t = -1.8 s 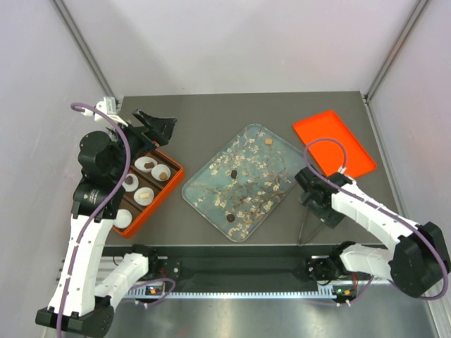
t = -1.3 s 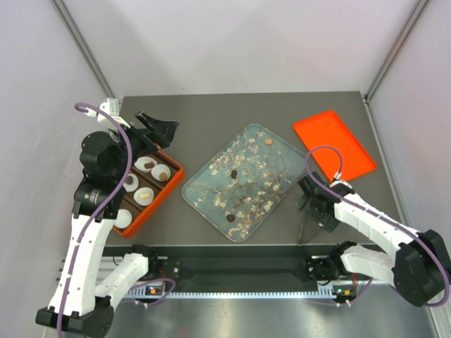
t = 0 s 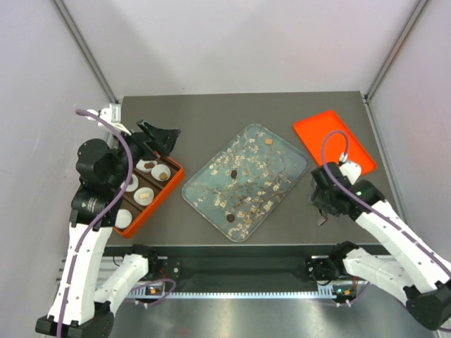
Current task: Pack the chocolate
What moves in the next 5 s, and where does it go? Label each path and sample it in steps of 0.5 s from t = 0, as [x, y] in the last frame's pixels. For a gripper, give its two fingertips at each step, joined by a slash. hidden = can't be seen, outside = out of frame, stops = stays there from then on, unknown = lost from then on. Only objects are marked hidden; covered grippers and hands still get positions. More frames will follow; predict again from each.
metal tongs: [319, 197] [292, 175] [261, 182] [256, 183] [256, 183] [250, 177] [199, 174] [156, 200] [154, 212] [152, 218] [149, 216]
dark chocolate piece: [234, 174] [234, 174] [234, 174] [234, 174] [234, 173] [227, 165] [173, 161] [125, 194] [123, 209] [122, 217] [121, 218]
robot's left gripper: [159, 132]/[179, 129] [170, 139]/[189, 137] [171, 139]/[190, 137] [165, 131]/[185, 128] [164, 127]/[184, 124] [168, 117]/[187, 112] [180, 101]/[192, 96] [180, 104]/[191, 99] [181, 106]/[191, 102] stops
robot's right gripper: [315, 201]/[327, 206] [291, 177]/[301, 176] [259, 187]/[267, 182] [252, 188]/[260, 180] [255, 190]/[260, 185] [249, 183]/[254, 179] [193, 180]/[197, 177] [158, 207]/[161, 203] [156, 221]/[159, 217] stops

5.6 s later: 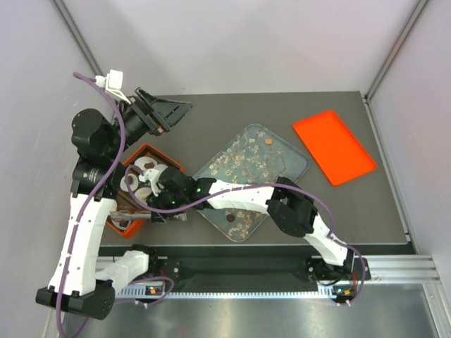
metal tongs: [148, 215] [148, 215] [154, 206] [190, 154] [197, 138] [201, 129] stops
robot's left gripper: [182, 107]/[192, 102] [182, 107]/[192, 103] [181, 107]/[194, 102] [170, 100]/[187, 94] [161, 106]/[180, 96] [156, 104]/[176, 94] [154, 104]/[175, 94] [155, 104]/[176, 94] [158, 103]/[179, 94] [186, 140]/[202, 134] [193, 143]/[208, 139]
robot's right gripper: [152, 221]/[157, 214] [153, 219]/[156, 214] [158, 210]/[161, 205] [195, 160]/[199, 157] [198, 124]/[205, 123] [198, 127]/[211, 128] [197, 124]/[212, 128] [196, 129]/[213, 132] [193, 127]/[212, 124] [283, 94]/[304, 93] [328, 148]/[337, 148]

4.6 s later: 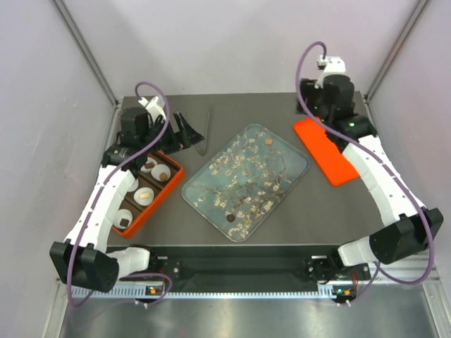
orange box lid: [334, 147] [334, 147] [334, 147] [334, 147] [340, 137] [302, 118] [256, 92] [262, 78] [285, 70] [285, 60] [285, 59]
robot's left gripper: [188, 143]/[204, 137] [194, 143]/[208, 139] [196, 141]/[210, 137] [195, 131]/[209, 127] [194, 128]/[208, 123] [210, 117]/[219, 113] [220, 109]/[223, 105] [230, 114]/[232, 109] [271, 113]/[271, 110] [276, 94]/[276, 94] [281, 92]/[280, 93]
robot's right gripper: [296, 101]/[314, 100] [326, 151]/[335, 151] [321, 162]/[328, 162] [321, 167]/[322, 167] [322, 145]/[322, 145] [286, 119]/[286, 119] [263, 88]/[263, 88] [274, 86]/[274, 86] [297, 72]/[297, 72] [298, 64]/[298, 64] [298, 62]/[298, 62]

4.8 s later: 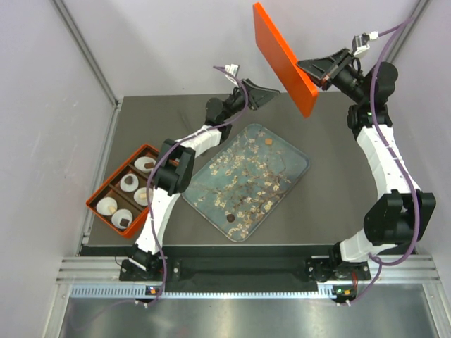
orange box lid: [285, 60] [283, 56] [277, 59] [278, 63] [285, 66] [294, 76] [301, 93] [288, 115] [246, 133] [203, 131] [196, 100]
robot's left gripper: [279, 91]/[279, 92] [282, 91]/[282, 92] [282, 92]/[279, 90] [281, 91]/[277, 88] [281, 89]/[277, 85] [279, 105]/[278, 102] [275, 104]/[274, 102] [267, 124]/[266, 123] [194, 94]/[200, 84] [146, 127]/[158, 114] [158, 139]/[166, 126]
robot's right gripper: [298, 63]/[298, 63] [295, 61]/[295, 61] [288, 63]/[288, 63] [288, 72]/[288, 72] [302, 71]/[302, 71] [324, 81]/[324, 82] [324, 90]/[324, 94] [313, 97]/[313, 98] [267, 109]/[267, 110] [210, 117]/[211, 118] [224, 77]/[223, 78]

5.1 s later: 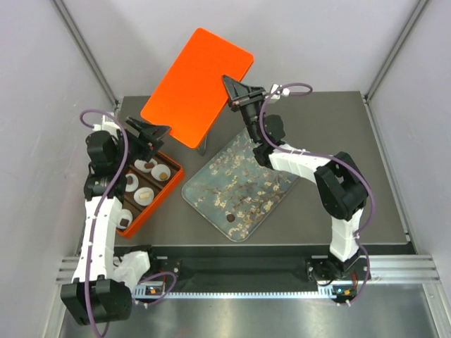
orange box lid: [197, 88] [197, 92] [207, 104] [211, 109] [203, 124] [153, 165] [137, 181] [133, 187] stops
robot's left gripper: [162, 141]/[168, 127] [164, 119]/[164, 117] [170, 121]/[171, 119] [165, 124]/[169, 118] [127, 115]/[139, 103] [139, 109]/[151, 99] [149, 126]/[159, 116] [146, 128]/[156, 117] [147, 138]/[155, 125] [145, 143]/[154, 130] [140, 148]/[149, 135]
robot's right gripper: [224, 76]/[223, 77] [223, 85]/[222, 87] [257, 88]/[256, 92] [259, 96]/[258, 97] [251, 99]/[251, 100] [187, 133]/[187, 134] [169, 150]/[170, 151] [160, 159]/[161, 161] [163, 162]/[164, 164] stops

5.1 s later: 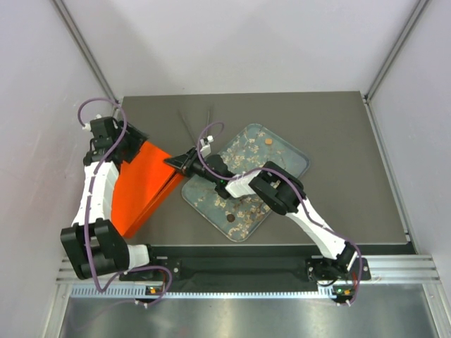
robot's left gripper: [139, 150]/[148, 137] [135, 157]/[143, 144] [134, 159]/[143, 146] [133, 159]/[142, 147] [130, 166]/[138, 154] [127, 172]/[135, 160] [124, 166]/[132, 154] stops

